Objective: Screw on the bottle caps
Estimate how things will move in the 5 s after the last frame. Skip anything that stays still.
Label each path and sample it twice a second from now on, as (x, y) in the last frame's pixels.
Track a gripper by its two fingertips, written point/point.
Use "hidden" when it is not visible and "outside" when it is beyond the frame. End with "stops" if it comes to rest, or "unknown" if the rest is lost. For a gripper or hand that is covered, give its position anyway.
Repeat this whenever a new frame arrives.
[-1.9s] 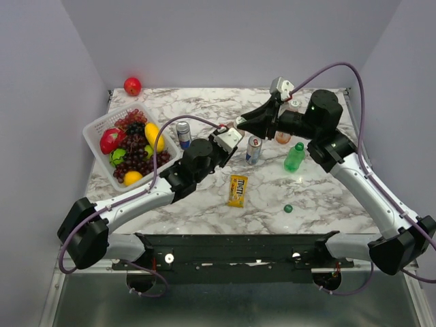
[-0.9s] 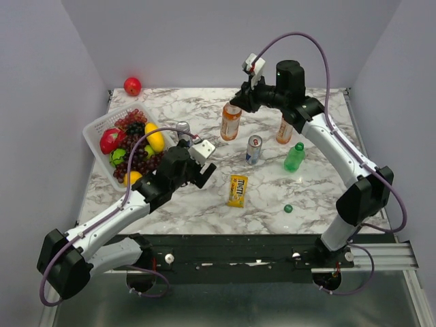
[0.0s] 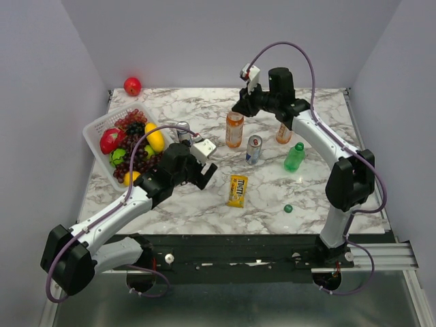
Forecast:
green plastic bottle: (294, 158) (294, 158) (294, 158) (294, 158) (294, 158) (294, 158) (288, 159) (263, 150) (253, 149) (251, 151) (249, 151)
robot's left gripper: (195, 158)/(212, 174) (196, 158)/(213, 174) (197, 158)/(214, 174) (197, 157)/(214, 173) (202, 154)/(219, 170) (204, 154)/(220, 171) (212, 157)/(225, 177) (243, 148)/(250, 171) (250, 147)/(256, 170) (252, 150)/(257, 171) (254, 152)/(257, 168)
robot's right gripper: (234, 108)/(236, 105) (233, 113)/(238, 106) (231, 116)/(240, 105) (237, 114)/(248, 102) (295, 135)/(306, 127) (295, 151)/(305, 145) (294, 154)/(299, 150) (274, 143)/(276, 136) (262, 140)/(264, 133) (259, 142)/(261, 135) (258, 144)/(260, 135)

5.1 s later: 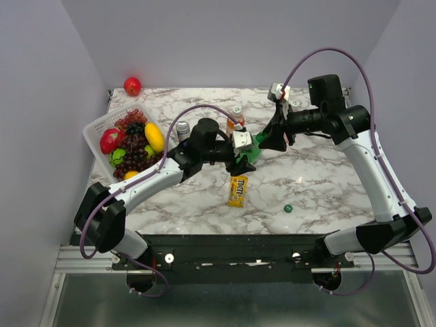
green plastic bottle: (249, 151) (233, 154) (229, 154) (229, 153) (229, 155) (230, 165) stops
green bottle cap: (288, 208) (288, 208) (288, 208) (288, 208) (283, 200) (264, 167) (250, 157) (243, 157) (242, 157) stops
robot's left gripper: (252, 152)/(256, 168) (231, 155)/(237, 171) (227, 155)/(234, 171) (227, 154)/(234, 170) (227, 154)/(234, 170) (230, 165)/(234, 181) (235, 165)/(239, 181) (235, 165)/(239, 182) (234, 164)/(238, 181) stops
robot's right gripper: (260, 145)/(263, 133) (283, 200)/(283, 185) (292, 212)/(288, 198) (290, 211)/(287, 201) (289, 211)/(287, 205) (269, 159)/(269, 150) (249, 165)/(248, 157) (243, 161)/(242, 153) (244, 162)/(242, 154) (244, 165)/(241, 154) (246, 164)/(244, 149)

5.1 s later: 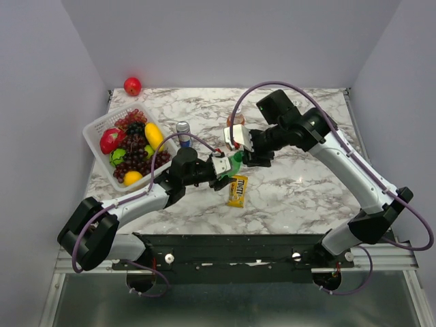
green plastic bottle: (230, 167) (231, 167) (231, 167) (232, 166) (232, 165) (232, 164) (232, 164) (230, 163) (231, 158) stops
green bottle cap: (240, 155) (240, 155) (240, 155) (240, 154) (240, 153) (240, 153) (240, 152) (239, 150) (237, 144) (239, 146) (240, 147)
robot's right gripper: (248, 166)/(246, 150) (247, 161)/(247, 140) (246, 165)/(242, 141) (243, 171)/(238, 147) (243, 170)/(238, 146) (243, 168)/(239, 144) (244, 168)/(240, 144) (249, 172)/(246, 148) (250, 151)/(252, 123) (242, 164)/(236, 137) (242, 168)/(236, 142)

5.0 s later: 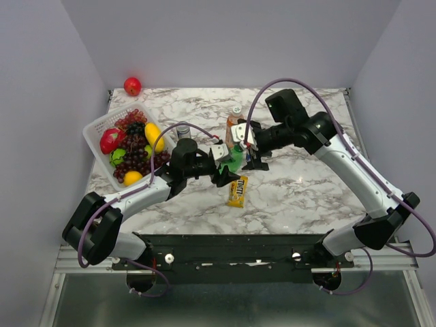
green plastic bottle: (232, 159) (230, 156) (230, 154) (233, 160) (233, 159) (231, 152) (234, 156) (235, 155) (233, 150) (233, 154) (234, 159)
green bottle cap: (240, 147) (236, 142) (236, 141) (243, 148) (242, 147) (238, 139) (244, 145) (244, 142) (239, 136) (240, 140) (243, 146)
robot's left gripper: (235, 161)/(240, 176) (233, 157)/(239, 171) (231, 158)/(237, 173) (236, 162)/(239, 178) (236, 161)/(240, 176) (231, 153)/(237, 168) (236, 160)/(239, 176) (237, 159)/(241, 174) (231, 150)/(238, 164) (235, 161)/(239, 176) (234, 161)/(239, 176)
robot's right gripper: (242, 168)/(236, 142) (248, 172)/(245, 146) (251, 158)/(252, 131) (242, 165)/(237, 138) (245, 169)/(240, 143) (257, 175)/(256, 150) (241, 160)/(237, 134) (244, 167)/(239, 141) (253, 176)/(250, 150) (240, 152)/(240, 126) (240, 168)/(236, 142)

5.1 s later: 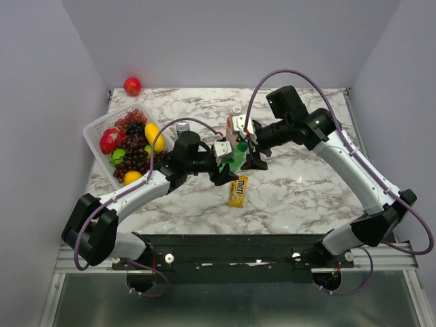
green plastic bottle: (234, 159) (237, 159) (234, 162) (230, 168) (230, 169) (229, 165) (228, 160) (226, 154) (228, 149) (233, 141) (234, 136)
green bottle cap: (243, 146) (251, 148) (250, 154) (248, 162) (248, 163) (246, 159) (243, 153) (240, 146) (240, 138) (243, 127) (242, 120)
robot's left gripper: (234, 161)/(239, 176) (236, 158)/(240, 173) (229, 161)/(232, 178) (227, 164)/(228, 182) (227, 163)/(229, 181) (228, 162)/(229, 180) (220, 151)/(225, 168) (214, 145)/(222, 161) (229, 147)/(236, 164) (235, 141)/(243, 157) (234, 138)/(242, 154)
robot's right gripper: (241, 168)/(237, 143) (249, 168)/(249, 142) (256, 151)/(256, 125) (258, 171)/(253, 151) (253, 174)/(248, 158) (249, 168)/(246, 157) (238, 154)/(237, 146) (231, 139)/(238, 134) (240, 129)/(242, 114) (238, 125)/(238, 112) (238, 121)/(238, 115)

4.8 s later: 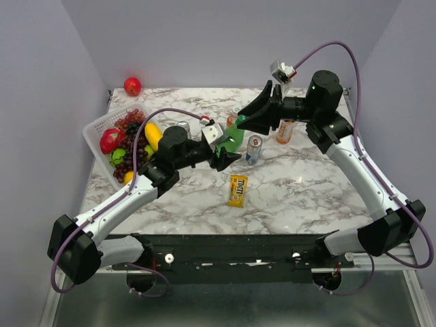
green plastic bottle: (233, 137) (235, 136) (235, 135) (231, 134) (232, 147) (233, 147) (233, 145) (234, 142) (240, 136) (256, 141) (275, 148)
green bottle cap: (242, 121) (242, 119) (241, 119) (235, 119) (239, 134) (241, 133) (241, 132) (241, 127) (249, 120) (263, 124) (279, 133)
robot's left gripper: (233, 139)/(242, 155) (235, 137)/(245, 152) (235, 131)/(249, 143) (232, 132)/(244, 145) (233, 153)/(238, 169) (236, 147)/(241, 164) (236, 146)/(241, 163) (236, 145)/(242, 161) (228, 135)/(241, 156) (216, 139)/(230, 159) (216, 141)/(230, 162)
robot's right gripper: (238, 125)/(238, 114) (238, 120)/(239, 114) (237, 122)/(240, 115) (233, 118)/(242, 104) (241, 137)/(240, 119) (243, 137)/(242, 125) (242, 136)/(241, 124) (241, 129)/(241, 123) (244, 123)/(245, 117) (283, 109)/(287, 105) (286, 135)/(290, 131)

